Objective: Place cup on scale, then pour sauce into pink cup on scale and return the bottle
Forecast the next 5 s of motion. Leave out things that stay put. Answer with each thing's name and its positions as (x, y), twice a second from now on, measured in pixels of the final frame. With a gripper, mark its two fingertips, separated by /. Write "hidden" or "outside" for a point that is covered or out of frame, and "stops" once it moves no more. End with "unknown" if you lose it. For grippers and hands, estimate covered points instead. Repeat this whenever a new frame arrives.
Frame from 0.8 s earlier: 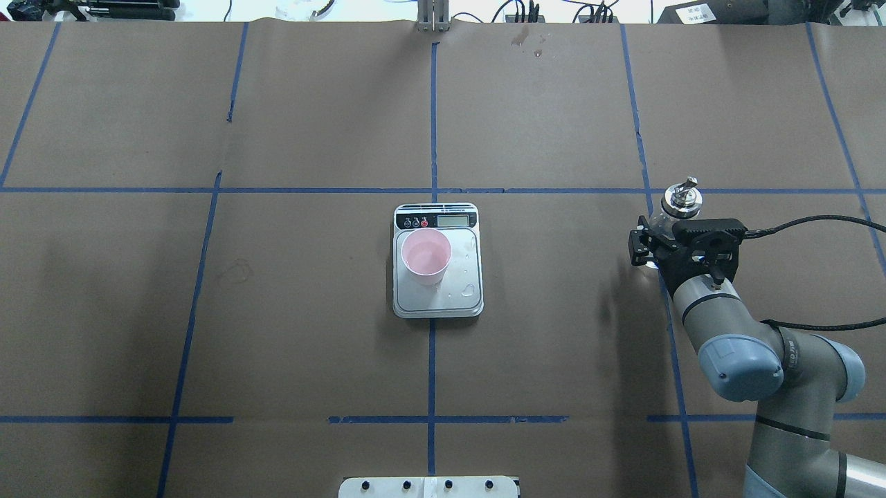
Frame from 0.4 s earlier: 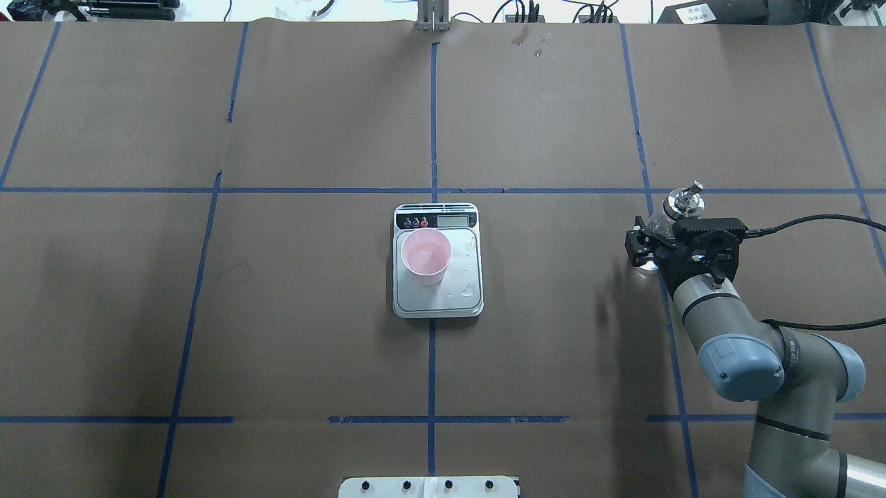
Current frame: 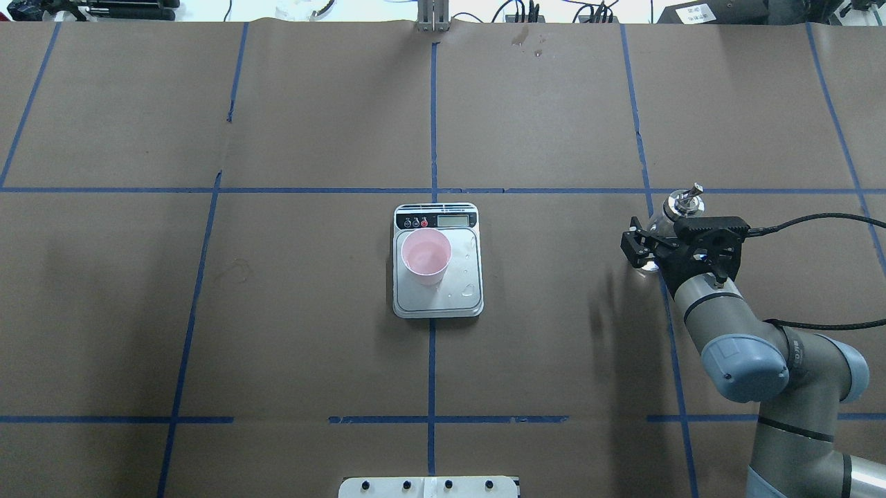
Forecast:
robot's right gripper: (634, 220)/(687, 219) (642, 244)/(696, 240) (675, 277)/(735, 270) (704, 301)/(778, 292) (710, 247)/(790, 230) (772, 151)/(842, 129) (861, 146)/outside (883, 167)/outside outside outside outside

